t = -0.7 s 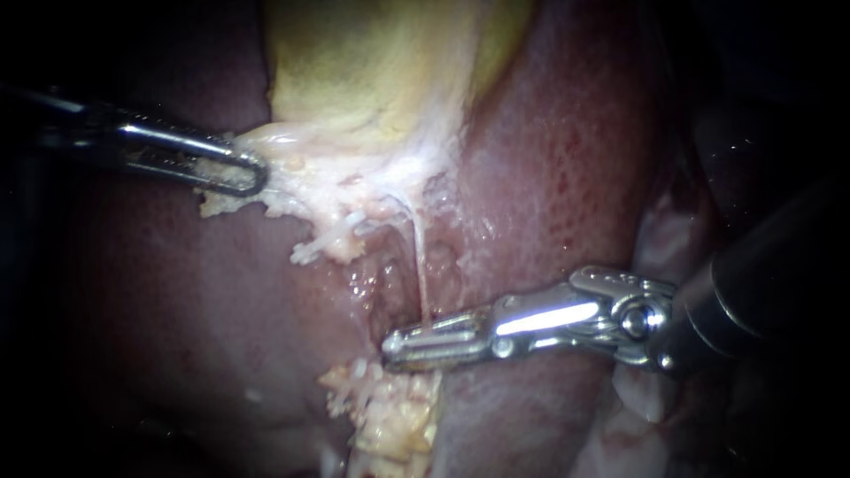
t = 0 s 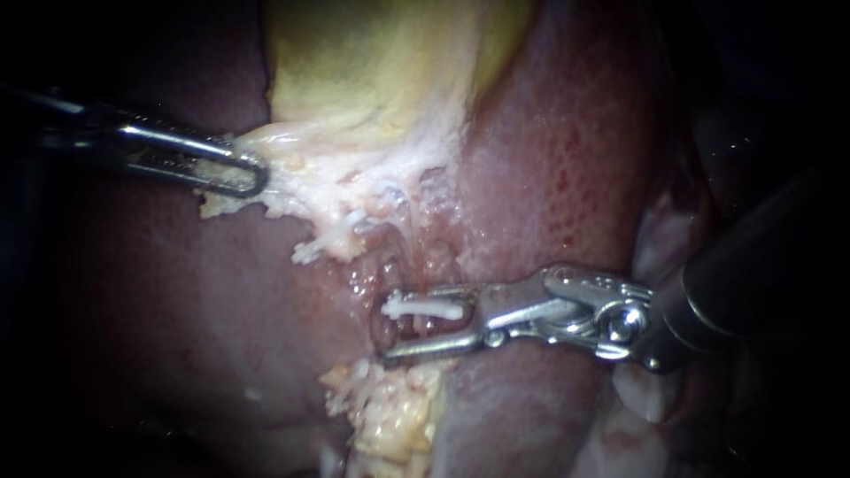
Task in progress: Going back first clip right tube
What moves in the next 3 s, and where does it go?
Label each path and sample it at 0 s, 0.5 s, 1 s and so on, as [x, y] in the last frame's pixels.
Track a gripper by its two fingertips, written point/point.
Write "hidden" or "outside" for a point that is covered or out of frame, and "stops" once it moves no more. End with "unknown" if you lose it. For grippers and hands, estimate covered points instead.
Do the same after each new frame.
left gripper: [268, 177]/[263, 185] [267, 177]/[262, 185] [265, 177]/[260, 185] [263, 177]/[258, 185] [262, 177]/[256, 185] [282, 185]/[277, 193] [306, 195]/[300, 203]
right gripper: [389, 295]/[380, 358] [401, 285]/[389, 349] [413, 276]/[398, 340] [433, 262]/[421, 328] [486, 237]/[486, 314] [511, 231]/[512, 312] [513, 232]/[514, 313]

